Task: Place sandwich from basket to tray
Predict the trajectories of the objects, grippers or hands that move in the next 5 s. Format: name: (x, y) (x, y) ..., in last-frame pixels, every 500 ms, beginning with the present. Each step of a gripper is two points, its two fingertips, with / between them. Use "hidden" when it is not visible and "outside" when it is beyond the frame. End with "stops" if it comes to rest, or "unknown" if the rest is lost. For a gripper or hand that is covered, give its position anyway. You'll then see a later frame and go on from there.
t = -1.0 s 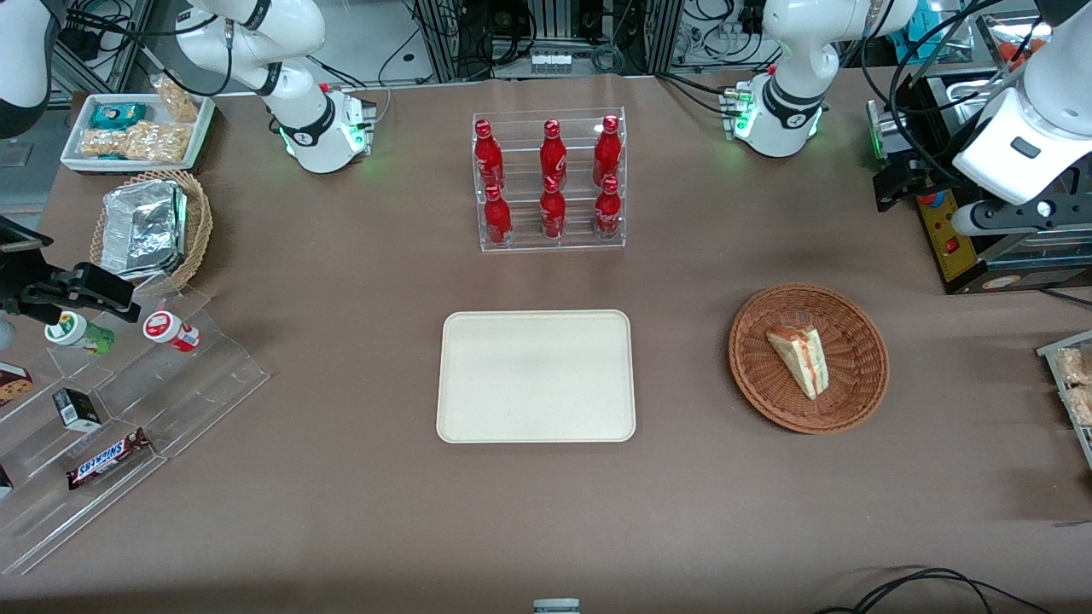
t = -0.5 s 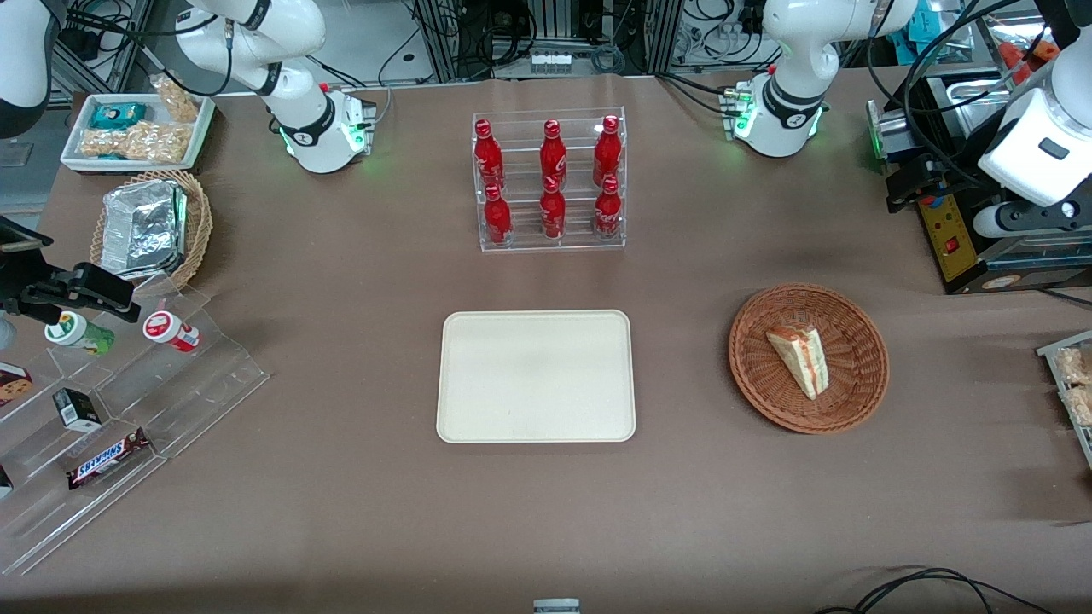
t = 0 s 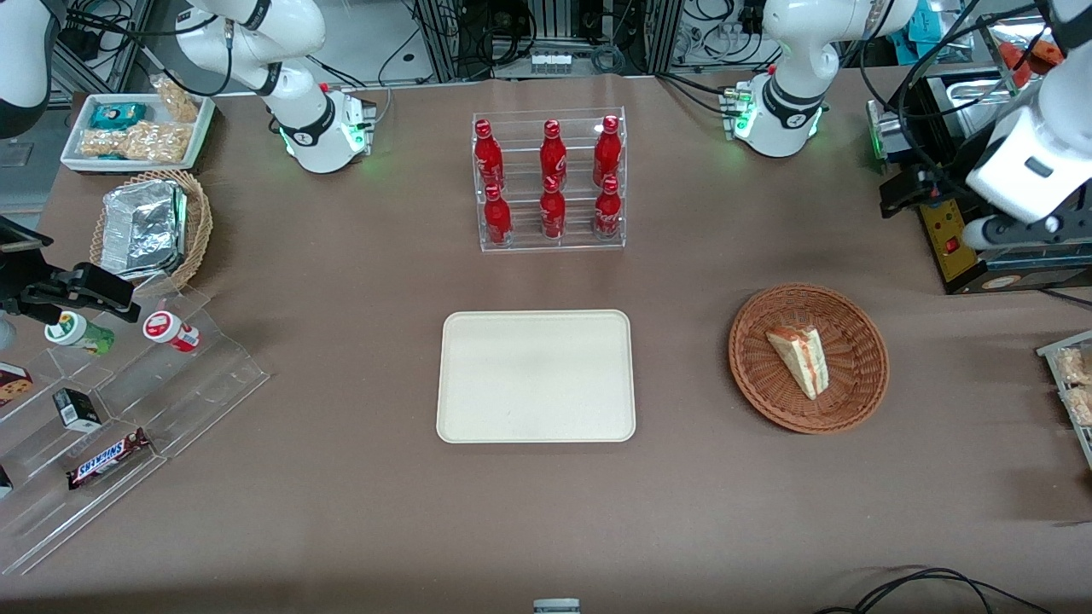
triangular sandwich: (800, 360) (800, 360) (800, 360) (800, 360) (800, 360) (800, 360) (800, 362) (712, 362) (625, 362) (567, 374) (541, 376)
gripper: (885, 212)/(956, 206) (850, 279)/(910, 265) (830, 351)/(874, 326) (814, 380)/(850, 350) (793, 376)/(827, 346) (780, 361)/(811, 335) (792, 353)/(802, 345) (731, 347)/(739, 344) (618, 340)/(626, 339) (560, 362)/(568, 360) (541, 361)/(549, 360)

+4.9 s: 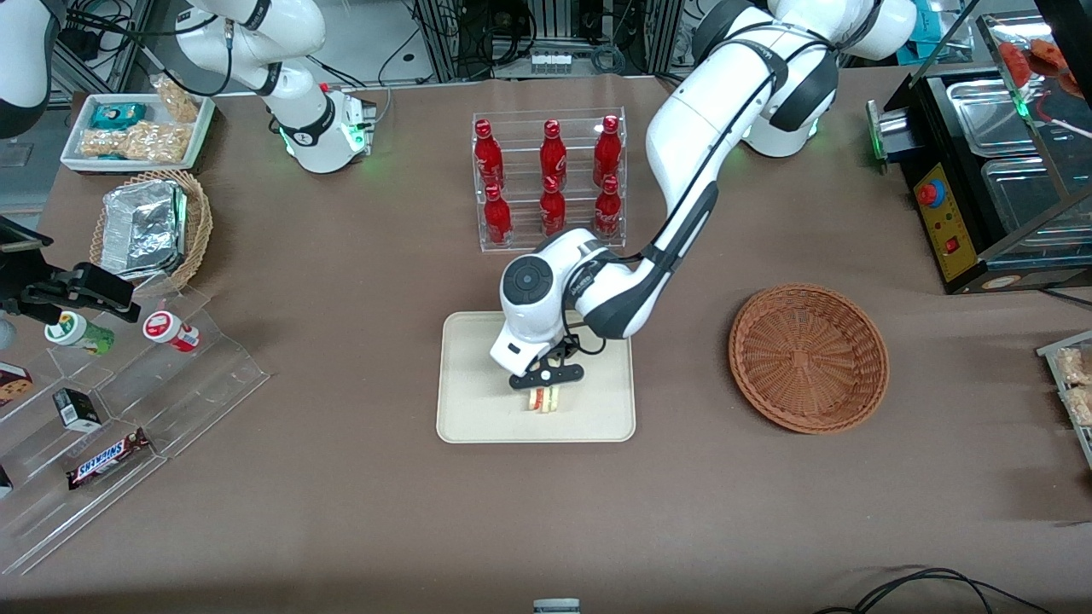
gripper: (543, 363)/(551, 362) (531, 357)/(546, 354) (515, 365)/(558, 355) (558, 357)/(608, 337) (695, 306)/(754, 284) (834, 271)/(900, 251) (857, 254)/(924, 236) (905, 220)/(976, 207) (904, 217)/(976, 205) (909, 217)/(982, 204) (906, 223)/(975, 211)

